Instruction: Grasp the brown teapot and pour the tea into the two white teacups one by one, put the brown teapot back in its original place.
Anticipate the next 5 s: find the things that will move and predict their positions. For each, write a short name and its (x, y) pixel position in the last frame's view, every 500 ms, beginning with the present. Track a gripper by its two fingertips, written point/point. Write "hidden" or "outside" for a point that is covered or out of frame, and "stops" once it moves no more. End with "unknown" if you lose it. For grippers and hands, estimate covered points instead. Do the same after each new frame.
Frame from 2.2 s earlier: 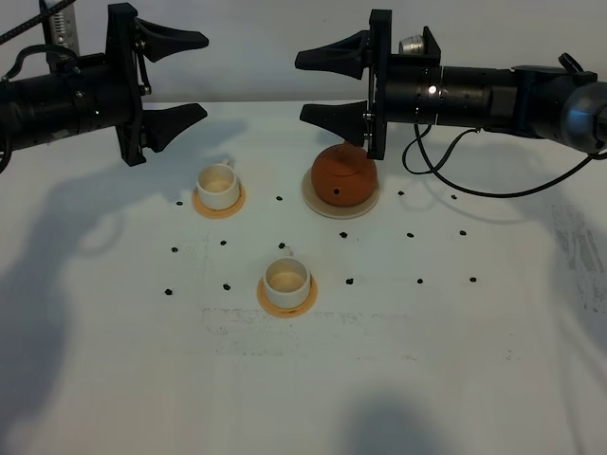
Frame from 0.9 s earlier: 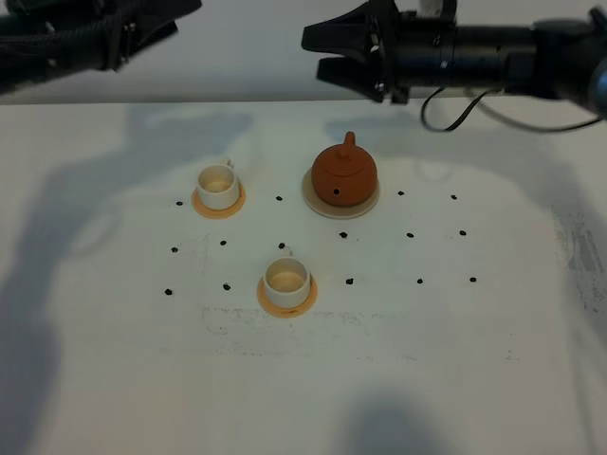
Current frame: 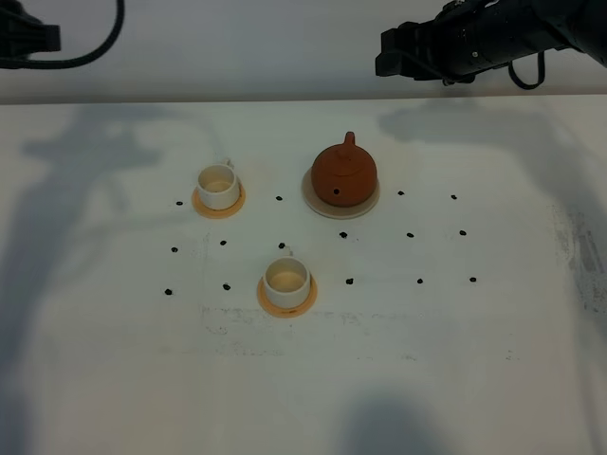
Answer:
right gripper: (378, 66)/(383, 42) (401, 36)/(421, 40) (403, 34)/(423, 38) (372, 49)/(393, 53) (341, 65)/(362, 69) (312, 83)/(334, 88) (297, 109)/(318, 113) (301, 112)/(321, 116) (293, 114)/(315, 118) (294, 114)/(316, 118) (309, 73)/(328, 79)

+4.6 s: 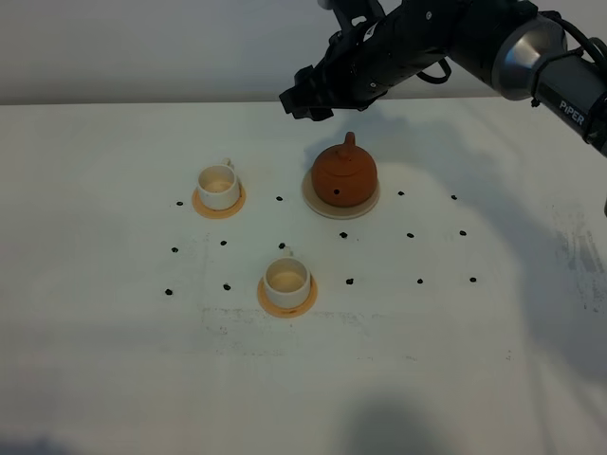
right gripper: (295, 115)/(316, 118) (315, 57)/(333, 64) (325, 40)/(341, 46) (336, 71)/(350, 74) (341, 92)/(354, 93) (340, 97)/(352, 98) (339, 103)/(351, 103) (341, 121)/(352, 120) (345, 129)/(356, 127) (349, 131)/(361, 129) (352, 132)/(363, 129)

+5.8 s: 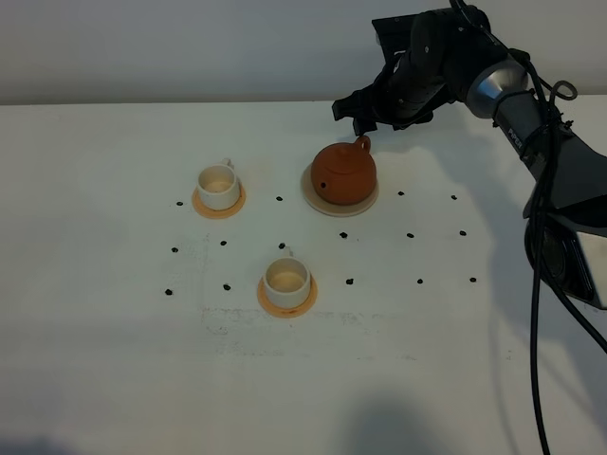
right gripper: (357, 134)/(367, 130) (361, 136)/(372, 133) (364, 143)/(375, 138) (358, 133)/(369, 129) (369, 43)/(380, 44) outside outside (403, 114)/(403, 79) (391, 118)/(390, 84) (383, 134)/(381, 101) (383, 144)/(379, 111)

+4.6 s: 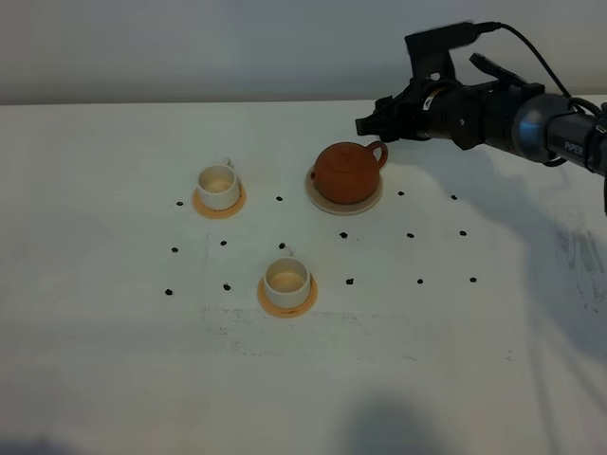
right gripper: (382, 138)/(379, 105) (383, 145)/(379, 113) (383, 152)/(378, 120) (384, 155)/(378, 124) (386, 157)/(379, 125) (388, 158)/(381, 126) (393, 151)/(383, 117) (399, 157)/(389, 124) (405, 163)/(394, 131) (410, 164)/(398, 132) (411, 156)/(398, 125)

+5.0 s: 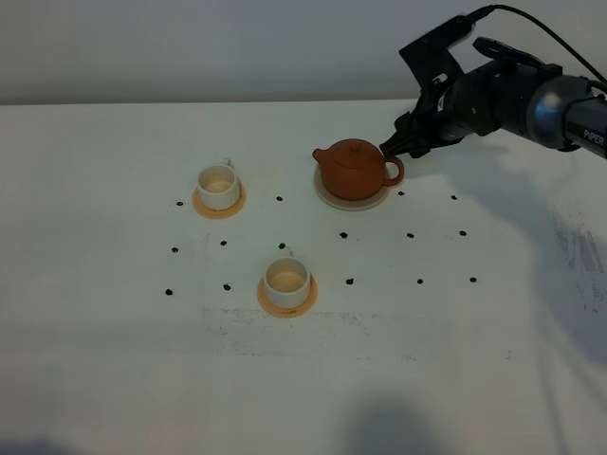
right gripper: (412, 155)/(398, 124) (407, 165)/(394, 133) (405, 175)/(392, 143) (402, 183)/(390, 152) (398, 191)/(387, 161) (388, 193)/(377, 164) (383, 196)/(374, 167) (387, 181)/(387, 162) (376, 168)/(387, 158) (364, 191)/(377, 180) (360, 196)/(374, 186)

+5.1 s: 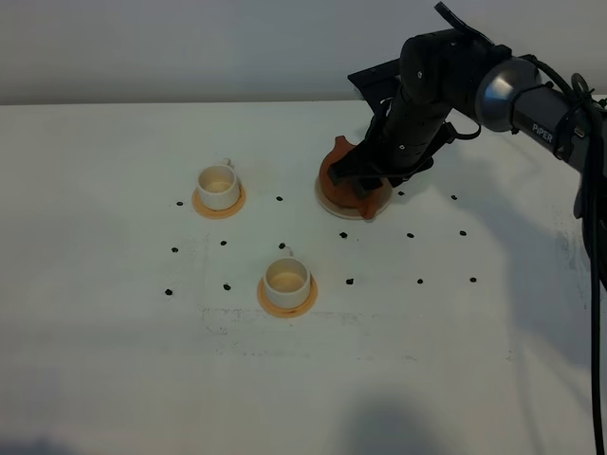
brown teapot: (352, 176) (352, 176) (351, 172) (344, 165) (342, 157) (344, 151) (348, 125) (353, 79) (364, 49) (399, 113) (412, 158)
beige round saucer: (354, 190) (354, 190) (354, 186) (347, 180) (342, 177) stops
right gripper: (359, 197)/(374, 187) (361, 209)/(375, 198) (367, 204)/(377, 196) (364, 191)/(372, 185) (363, 180)/(371, 174) (367, 172)/(374, 166) (372, 150)/(379, 144) (380, 110)/(387, 102) (394, 85)/(401, 76) (430, 148)/(433, 135) (442, 194)/(445, 180)

